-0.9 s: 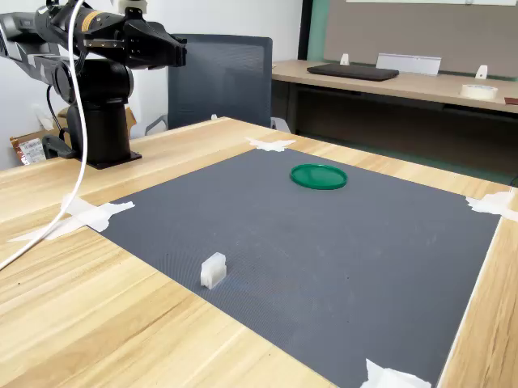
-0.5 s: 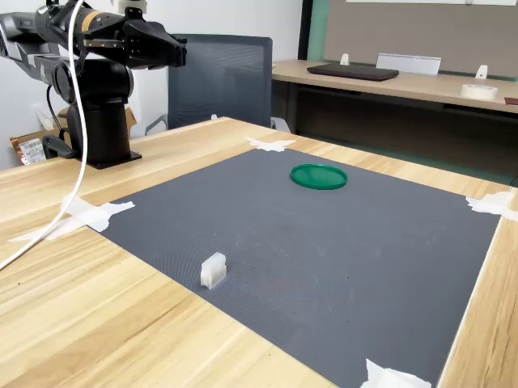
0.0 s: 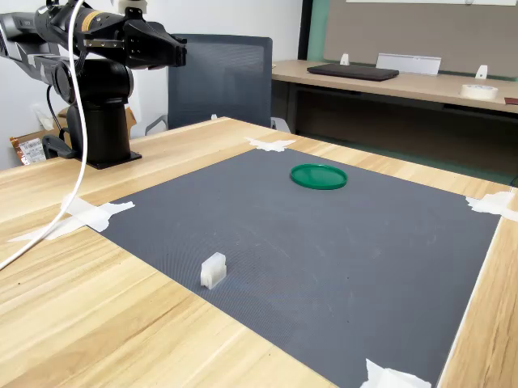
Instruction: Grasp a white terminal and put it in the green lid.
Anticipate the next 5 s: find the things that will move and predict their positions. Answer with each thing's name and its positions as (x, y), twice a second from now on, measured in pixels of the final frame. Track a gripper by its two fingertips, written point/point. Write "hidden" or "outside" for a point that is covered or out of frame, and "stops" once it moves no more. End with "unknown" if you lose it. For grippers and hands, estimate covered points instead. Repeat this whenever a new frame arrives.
black robot gripper: (181, 57)/(180, 53) (183, 59)/(181, 55) (193, 61)/(190, 56) (234, 78)/(227, 70) (242, 102)/(233, 91) (216, 141)/(204, 127) (218, 189)/(197, 168) (220, 236)/(189, 210) (229, 278)/(197, 248) (228, 293)/(206, 271) (224, 285)/(215, 274)

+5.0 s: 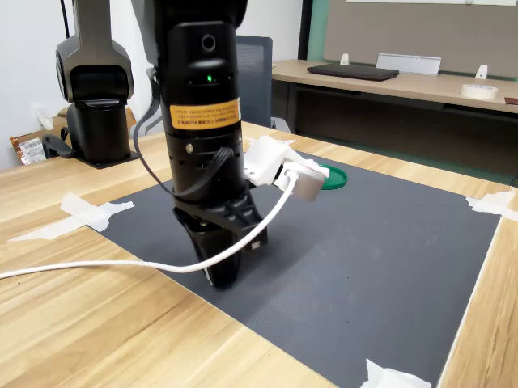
white terminal: (215, 268) (263, 141) (295, 101) (313, 90) (307, 124) (302, 158) (309, 165) (312, 168) (315, 171) (318, 174) (321, 177)
black robot gripper: (224, 285)/(215, 274) (275, 158)/(265, 151) (304, 111)/(294, 107) (319, 97)/(309, 95) (313, 131)/(304, 129) (308, 166)/(298, 163) (314, 171)/(304, 169) (329, 172)/(307, 168) outside outside outside

